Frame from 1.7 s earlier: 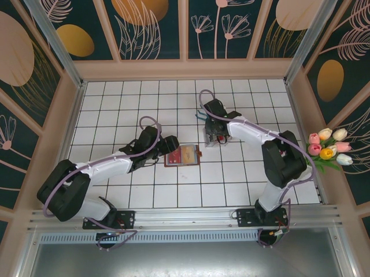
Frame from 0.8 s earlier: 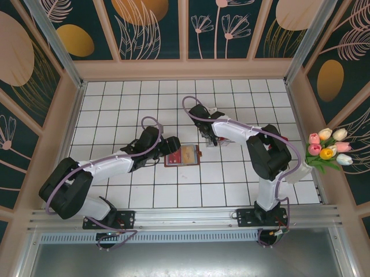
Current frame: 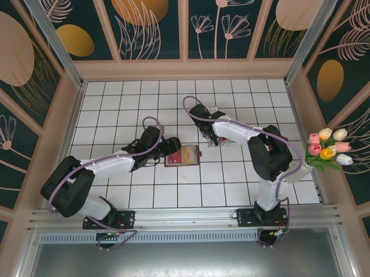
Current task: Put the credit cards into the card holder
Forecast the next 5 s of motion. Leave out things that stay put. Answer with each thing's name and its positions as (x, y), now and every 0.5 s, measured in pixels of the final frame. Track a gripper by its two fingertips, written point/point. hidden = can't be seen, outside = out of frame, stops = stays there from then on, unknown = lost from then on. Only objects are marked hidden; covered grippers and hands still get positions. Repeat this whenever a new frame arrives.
black VIP card: (212, 137) (212, 137) (213, 137) (214, 136) (214, 136) (214, 136) (214, 136) (214, 136) (212, 137) (205, 140) (206, 139)
robot's right gripper: (215, 130)/(219, 129) (216, 130)/(219, 129) (216, 128)/(218, 128) (216, 129)/(222, 128) (217, 130)/(223, 129) (220, 128)/(222, 128) (220, 128)/(220, 128) (217, 129)/(224, 128) (214, 130)/(218, 130) (203, 135)/(209, 133) (205, 134)/(213, 131)

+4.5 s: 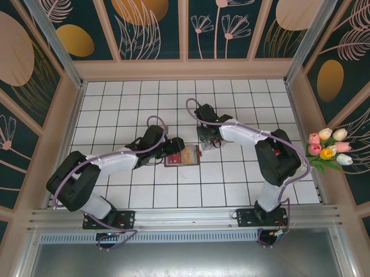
black VIP card: (205, 140) (206, 139) (207, 139) (208, 139) (208, 139) (207, 138) (207, 137) (208, 135) (211, 134) stops
clear plastic card stand: (214, 137) (215, 137) (216, 136) (217, 136) (218, 136) (218, 136) (219, 136) (220, 136) (221, 135) stops
robot's right gripper: (204, 134)/(209, 133) (205, 133)/(213, 131) (207, 133)/(215, 130) (210, 132)/(215, 130) (211, 130)/(215, 129) (213, 129)/(213, 129) (212, 127)/(212, 127) (215, 127)/(215, 127) (218, 127)/(219, 127) (220, 129)/(220, 129) (221, 129)/(222, 129)

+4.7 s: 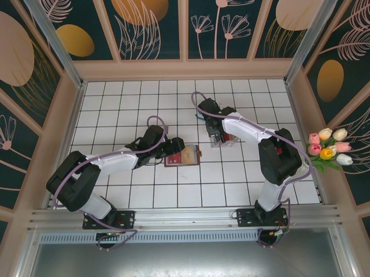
black VIP card: (214, 135) (214, 135) (214, 135) (214, 130) (216, 125) (199, 122) (189, 121) (188, 122) (188, 127) (188, 136) (192, 146)
robot's left gripper: (172, 149)/(183, 145) (172, 149)/(183, 145) (172, 149)/(183, 145) (172, 149)/(183, 145) (172, 149)/(183, 145) (174, 137)/(182, 131) (182, 126)/(184, 123) (182, 125)/(182, 125) (183, 127)/(183, 127) (175, 134)/(179, 130) (159, 151)/(168, 147)
robot's right gripper: (220, 129)/(221, 129) (221, 129)/(222, 129) (222, 129)/(222, 129) (220, 126)/(221, 126) (224, 121)/(224, 121) (203, 117)/(203, 117) (193, 119)/(193, 119) (194, 120)/(195, 120) (192, 121)/(194, 122) (197, 124)/(197, 124) (195, 146)/(195, 146)

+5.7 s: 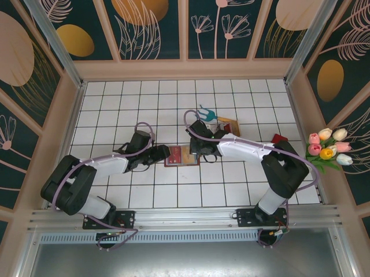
black VIP card: (194, 152) (196, 149) (187, 146) (182, 148) (184, 150) stops
robot's right gripper: (198, 147)/(198, 147) (198, 144)/(199, 144) (189, 141)/(189, 141) (184, 145)/(184, 145) (191, 147)/(191, 147) (189, 149)/(189, 149) (190, 149)/(190, 150) (189, 149)/(189, 149) (191, 148)/(191, 148) (190, 147)/(191, 147) (188, 150)/(188, 150)

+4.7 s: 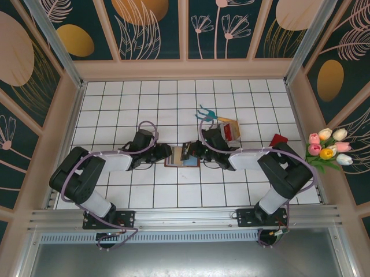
black VIP card: (186, 151) (184, 153) (183, 153) (183, 155) (184, 156) (185, 158) (181, 157) (176, 157) stops
robot's left gripper: (165, 155)/(172, 152) (167, 154)/(169, 154) (167, 154)/(168, 154) (167, 154)/(168, 154) (167, 154)/(169, 154) (168, 155)/(169, 154) (167, 155)/(169, 154) (166, 155)/(167, 155) (166, 156)/(167, 156) (165, 157)/(166, 156) (160, 158)/(163, 156)
robot's right gripper: (189, 149)/(189, 149) (187, 150)/(187, 150) (186, 152)/(186, 152) (186, 152)/(187, 153) (187, 154)/(187, 154) (188, 156)/(189, 156) (186, 156)/(186, 156) (179, 155)/(180, 155) (180, 156)/(183, 157) (178, 156)/(180, 157) (185, 156)/(188, 158)

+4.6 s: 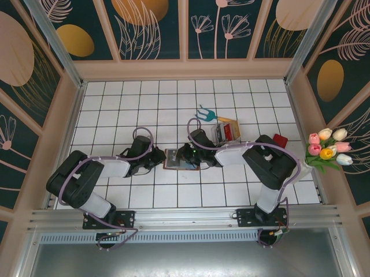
black VIP card: (220, 136) (220, 136) (220, 136) (220, 136) (220, 136) (220, 137) (221, 137) (220, 136) (215, 128) (204, 125) (191, 123)
clear plastic card stand: (226, 134) (226, 134) (226, 134) (226, 134) (227, 134) (228, 134) (229, 134) (233, 134) stops
robot's left gripper: (164, 157)/(165, 157) (159, 157)/(162, 155) (164, 146)/(168, 144) (184, 141)/(192, 139) (186, 143)/(194, 140) (186, 144)/(194, 141) (186, 144)/(194, 141) (185, 144)/(193, 142) (185, 144)/(193, 141) (178, 133)/(184, 128) (185, 126)/(187, 123)
robot's right gripper: (178, 156)/(180, 157) (187, 157)/(189, 158) (190, 144)/(195, 144) (223, 128)/(230, 129) (218, 131)/(225, 130) (221, 131)/(227, 130) (223, 130)/(226, 129) (225, 128)/(226, 128) (224, 126)/(224, 126) (210, 117)/(210, 117) (196, 119)/(196, 119)

